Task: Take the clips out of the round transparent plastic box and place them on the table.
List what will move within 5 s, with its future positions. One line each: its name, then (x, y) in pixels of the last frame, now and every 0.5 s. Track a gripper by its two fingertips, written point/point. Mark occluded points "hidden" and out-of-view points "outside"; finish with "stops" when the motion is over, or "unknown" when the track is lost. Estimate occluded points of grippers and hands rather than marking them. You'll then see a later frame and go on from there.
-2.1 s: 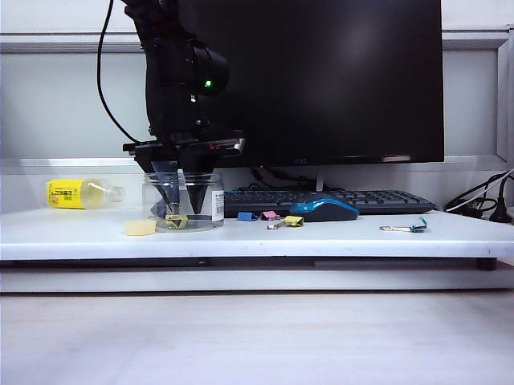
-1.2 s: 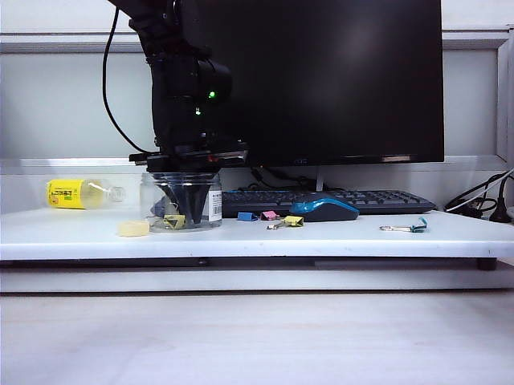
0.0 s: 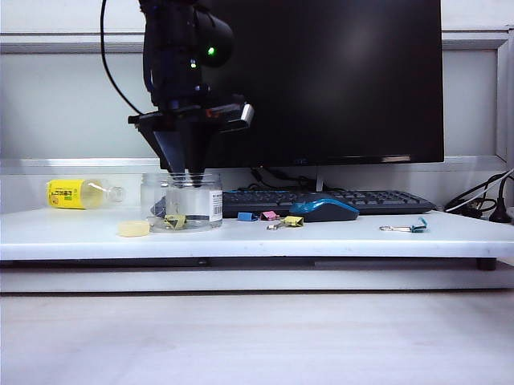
yellow binder clip: (174, 220) (175, 220) (176, 220) (177, 220) (175, 220) (168, 222) (165, 219) (161, 211) (162, 215) (169, 206) (182, 163)
yellow binder clip: (174, 222) (175, 222) (176, 222) (177, 222) (175, 222) (168, 224) (167, 224) (166, 222) (162, 222) (164, 223) (167, 224)
small pale yellow tape roll: (133, 229) (133, 229) (133, 229) (133, 229) (132, 229) (122, 230) (117, 231) stops
robot's left gripper: (191, 194)/(206, 194) (180, 195)/(195, 196) (180, 199)/(197, 200) (176, 200)/(206, 200) (173, 205)/(203, 206) (172, 226)/(199, 228) (172, 229)/(199, 231) (174, 236)/(193, 238) (174, 239)/(186, 241) (177, 237)/(187, 238) (191, 182)/(200, 183)

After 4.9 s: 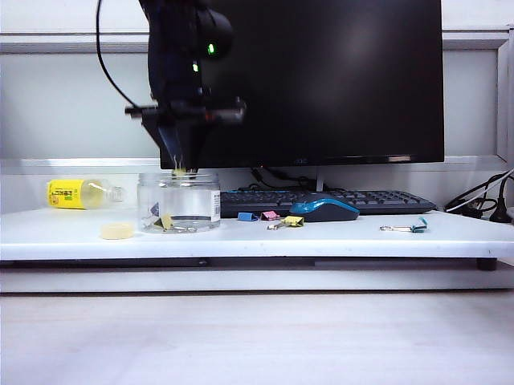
yellow binder clip: (179, 172) (213, 143) (277, 129) (266, 204) (264, 216) stops
robot's left gripper: (191, 191)/(200, 192) (211, 145)/(221, 143) (291, 132)/(300, 128) (277, 215)/(286, 215) (271, 214)/(287, 215) (254, 108)/(270, 105) (183, 162)/(198, 163) (185, 190)/(200, 192) (180, 202)/(193, 204) (183, 202)/(195, 204) (192, 218)/(204, 220)

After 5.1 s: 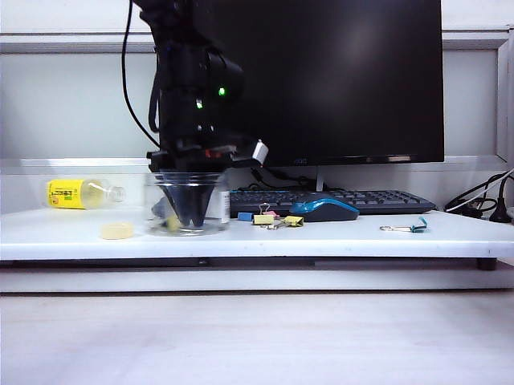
round transparent plastic box: (187, 203) (197, 202) (197, 202) (197, 202) (196, 202) (194, 203) (191, 203) (184, 204) (166, 207) (172, 205) (186, 203)
yellow binder clip: (174, 225) (189, 222) (190, 222) (190, 222) (189, 222) (186, 224) (184, 225) (177, 226) (155, 229) (156, 227) (173, 224)
small pale yellow tape roll: (117, 231) (117, 231) (117, 231) (117, 231) (117, 231) (117, 231) (117, 231) (114, 231) (102, 233) stops
robot's left gripper: (195, 231)/(207, 232) (211, 228)/(224, 231) (200, 186)/(214, 187) (198, 194)/(216, 193) (200, 197)/(221, 194) (191, 216)/(213, 214) (191, 216)/(212, 215) (191, 228)/(212, 227) (163, 250)/(183, 251) (165, 251)/(173, 252) (190, 233)/(201, 234)

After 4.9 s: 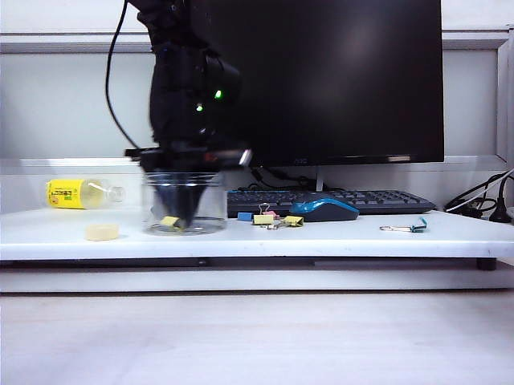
round transparent plastic box: (185, 203) (194, 205) (190, 205) (190, 205) (190, 205) (195, 206) (195, 206) (199, 206) (204, 205) (209, 204) (211, 203)
yellow binder clip: (171, 224) (184, 226) (182, 228) (180, 228) (181, 228) (186, 229) (186, 229) (174, 227) (181, 225) (190, 217) (199, 171)
robot's left gripper: (183, 238)/(193, 239) (209, 227)/(222, 227) (191, 241)/(203, 243) (188, 235)/(206, 239) (195, 235)/(212, 237) (202, 237)/(219, 237) (201, 241)/(217, 242) (206, 247)/(213, 249) (217, 247)/(218, 247) (225, 236)/(225, 236) (225, 187)/(226, 188)

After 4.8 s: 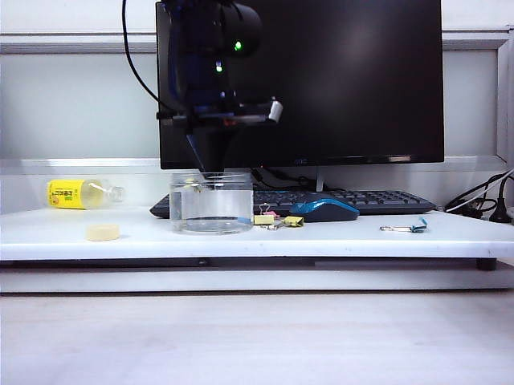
yellow binder clip: (195, 184) (206, 146) (279, 134) (297, 164) (313, 194) (325, 204) (331, 221) (338, 224) stops
robot's left gripper: (226, 199)/(227, 199) (232, 156)/(233, 156) (306, 132)/(307, 132) (333, 196)/(334, 196) (348, 197)/(348, 196) (359, 207)/(360, 207) (352, 223)/(366, 219) (348, 223)/(372, 216) (329, 3)/outside outside outside

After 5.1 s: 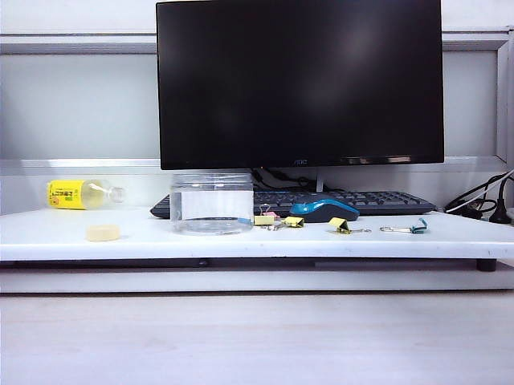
robot's left gripper: outside outside outside outside outside outside/(4, 137) (2, 167)/(9, 166) outside outside stops

